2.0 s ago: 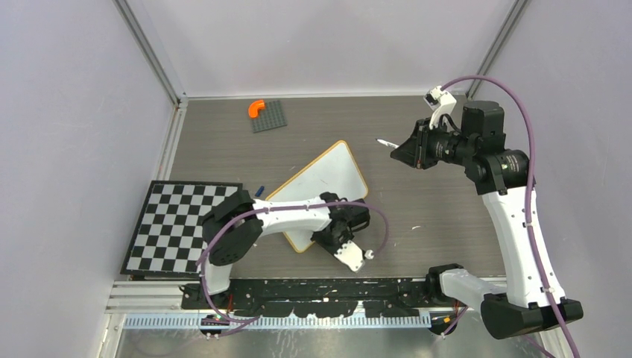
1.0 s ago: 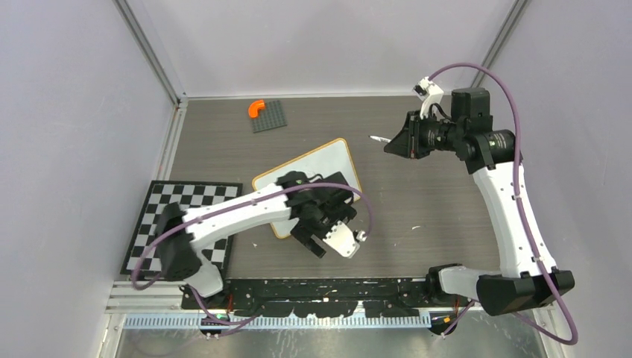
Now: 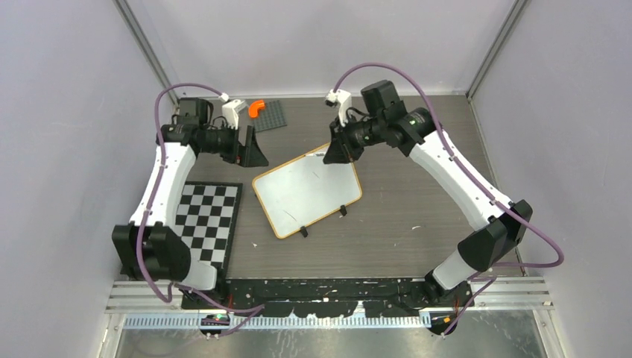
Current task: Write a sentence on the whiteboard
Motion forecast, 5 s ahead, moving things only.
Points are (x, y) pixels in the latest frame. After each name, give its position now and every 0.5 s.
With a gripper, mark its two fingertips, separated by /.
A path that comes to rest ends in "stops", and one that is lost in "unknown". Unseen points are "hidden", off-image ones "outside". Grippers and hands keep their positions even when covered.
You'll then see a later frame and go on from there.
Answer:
white marker pen: (325, 154) (308, 177) (302, 182) (299, 183) (314, 174) (320, 172) (314, 174) (310, 178) (308, 183) (306, 185) (304, 187)
robot's left gripper: (252, 157)/(268, 162) (272, 159)/(279, 160) (290, 166)/(292, 167) (296, 168)/(297, 168) (286, 161)/(295, 164) (267, 164)/(277, 164) (256, 161)/(265, 163) (281, 163)/(288, 192) (294, 175)/(295, 187) (292, 185)/(293, 188) (291, 187)/(291, 190)
robot's right gripper: (326, 160)/(328, 158) (311, 182)/(313, 180) (303, 187)/(305, 185) (300, 187)/(301, 185) (310, 190)/(311, 187) (313, 175)/(315, 172) (315, 182)/(317, 180) (309, 181)/(311, 180) (301, 192)/(302, 191) (299, 195)/(300, 194) (297, 196)/(299, 196)

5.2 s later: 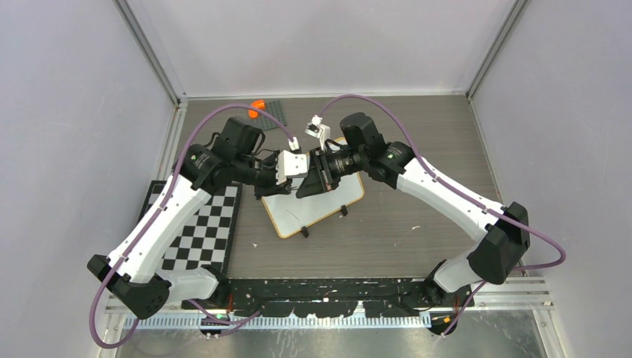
robot's left gripper: (291, 187)/(291, 190) (289, 188)/(290, 191) (289, 187)/(289, 190) (288, 178)/(289, 192) (287, 173)/(290, 194) (272, 169)/(280, 185) (293, 188)/(295, 204) (296, 199)/(296, 200) (297, 201)/(297, 202) (284, 180)/(290, 195) (258, 174)/(269, 179)
robot's right gripper: (297, 197)/(298, 196) (296, 199)/(298, 198) (295, 200)/(297, 200) (295, 201)/(297, 201) (298, 200)/(300, 200) (313, 200)/(314, 199) (306, 208)/(308, 207) (304, 206)/(306, 205) (304, 206)/(305, 204) (303, 201)/(304, 200) (305, 200)/(307, 197)

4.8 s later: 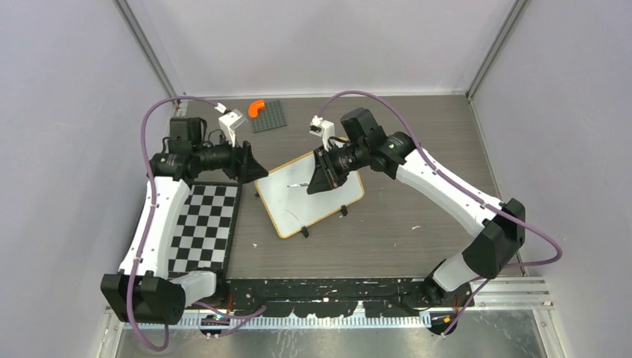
white marker pen: (304, 185) (291, 204) (293, 192) (288, 187) (283, 183) (280, 181) (279, 180) (278, 180) (276, 182) stops
robot's left gripper: (258, 163)/(269, 172) (260, 176)/(269, 179) (268, 176)/(270, 176) (268, 176)/(269, 176) (268, 176)/(269, 176) (267, 176)/(269, 176) (267, 176)/(268, 176) (259, 171)/(263, 172) stops
robot's right gripper: (308, 192)/(310, 190) (297, 206)/(299, 203) (293, 197)/(294, 194) (290, 193)/(292, 189) (290, 191)/(292, 188) (286, 188)/(288, 185) (286, 188)/(288, 185) (286, 188)/(288, 185) (286, 191)/(288, 188) stops

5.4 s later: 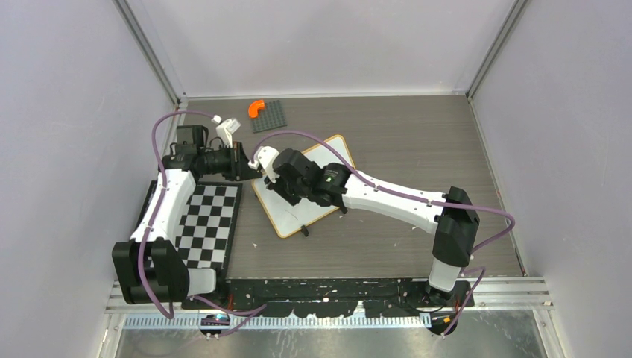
white marker pen: (272, 184) (272, 184) (272, 184) (272, 183) (273, 184) (273, 185) (273, 184) (272, 187) (273, 193) (275, 195) (283, 189)
robot's right gripper: (282, 193)/(283, 190) (283, 191)/(285, 188) (283, 190)/(285, 187) (284, 190)/(286, 187) (285, 190)/(287, 187) (285, 190)/(287, 187) (284, 190)/(286, 186) (282, 195)/(283, 192) (286, 205)/(288, 202) (290, 202)/(291, 198) (293, 197)/(295, 194)

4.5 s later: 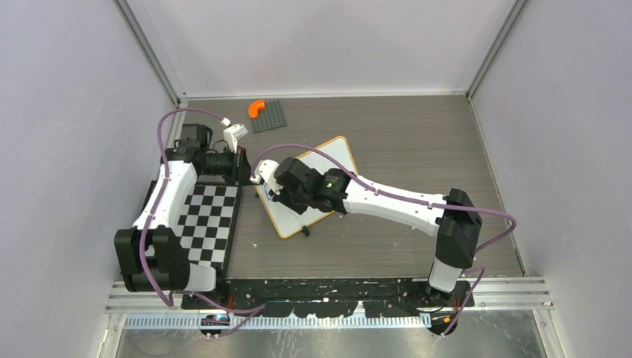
white marker pen: (275, 195) (284, 189) (291, 184) (292, 186) (293, 189) (290, 187) (289, 189) (290, 188) (290, 185) stops
robot's right gripper: (290, 202)/(291, 198) (294, 195)/(295, 192) (295, 191)/(297, 188) (296, 194)/(298, 191) (298, 195)/(300, 192) (297, 192)/(299, 189) (296, 195)/(298, 192) (299, 196)/(301, 193) (299, 190)/(301, 187) stops

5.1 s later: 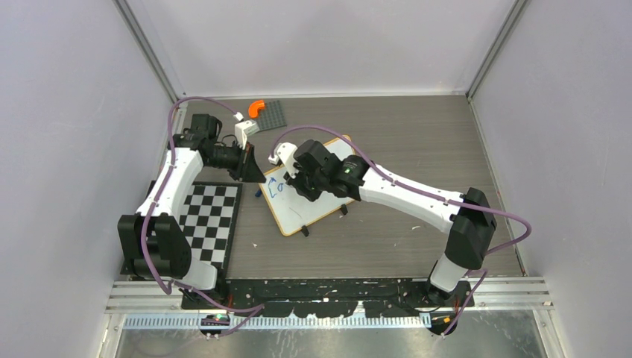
white marker pen: (290, 183) (292, 185) (294, 182) (295, 179) (296, 183) (300, 187) (300, 191) (298, 194) (297, 190) (296, 186) (303, 184)
robot's left gripper: (265, 179)/(266, 179) (265, 179)/(266, 179) (265, 179)/(266, 179) (265, 179)/(266, 179) (265, 179)/(266, 179) (265, 179)/(267, 180) (260, 158)/(268, 171) (280, 186)/(283, 201) (285, 197)/(285, 198) (280, 187)/(283, 196) (263, 169)/(273, 178)
robot's right gripper: (301, 191)/(303, 188) (304, 194)/(305, 191) (306, 190)/(308, 187) (306, 187)/(308, 184) (306, 190)/(308, 187) (308, 195)/(310, 192) (303, 189)/(304, 187) (295, 202)/(296, 200) (291, 197)/(296, 192) (291, 193)/(292, 192) (311, 185)/(313, 183)

